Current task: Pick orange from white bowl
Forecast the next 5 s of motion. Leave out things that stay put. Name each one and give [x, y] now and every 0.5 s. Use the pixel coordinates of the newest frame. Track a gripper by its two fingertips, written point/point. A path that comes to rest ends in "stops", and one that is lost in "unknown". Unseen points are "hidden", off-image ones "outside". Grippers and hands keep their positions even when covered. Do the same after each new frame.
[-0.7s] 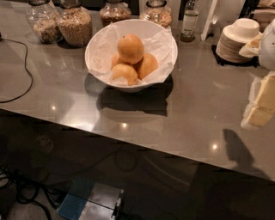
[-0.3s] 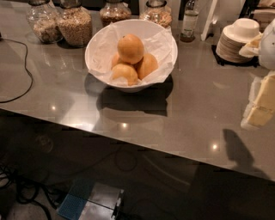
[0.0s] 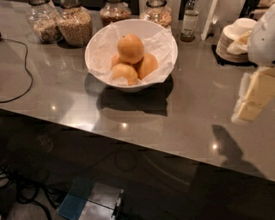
robot gripper with yellow fingers: [238, 121]/[228, 50] [201, 98]/[193, 34] [169, 80]/[172, 20] [142, 67]/[155, 11] [124, 61]/[141, 10] [115, 58]/[134, 12] [113, 55]/[133, 17] [113, 55]/[134, 22] [114, 61]/[135, 29] [116, 65]/[136, 35] [118, 62]/[133, 41]

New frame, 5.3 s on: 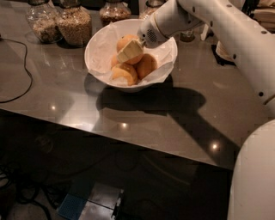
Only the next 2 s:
orange: [130, 50] [129, 49] [128, 45] [134, 51] [147, 70]
robot gripper with yellow fingers: [120, 59]/[130, 45] [119, 58]/[129, 44] [117, 55]/[128, 40] [123, 66]/[134, 45] [135, 86]/[145, 61]

